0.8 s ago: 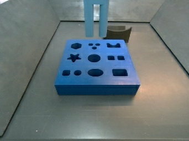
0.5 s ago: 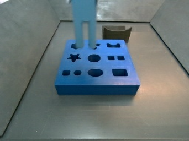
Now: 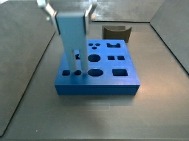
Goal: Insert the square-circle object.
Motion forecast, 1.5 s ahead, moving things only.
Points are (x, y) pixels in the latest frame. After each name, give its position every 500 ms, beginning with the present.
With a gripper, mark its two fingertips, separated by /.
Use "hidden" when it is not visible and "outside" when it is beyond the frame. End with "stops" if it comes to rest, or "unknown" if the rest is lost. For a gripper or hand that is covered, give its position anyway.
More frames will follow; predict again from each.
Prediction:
light blue square-circle peg: (75, 44) (70, 50) (66, 56) (63, 61)
blue board with shaped holes: (97, 65) (95, 65) (93, 66) (92, 66)
robot gripper: (59, 35)/(87, 34) (55, 42)/(82, 41) (51, 49)/(78, 48) (48, 54)/(74, 54)

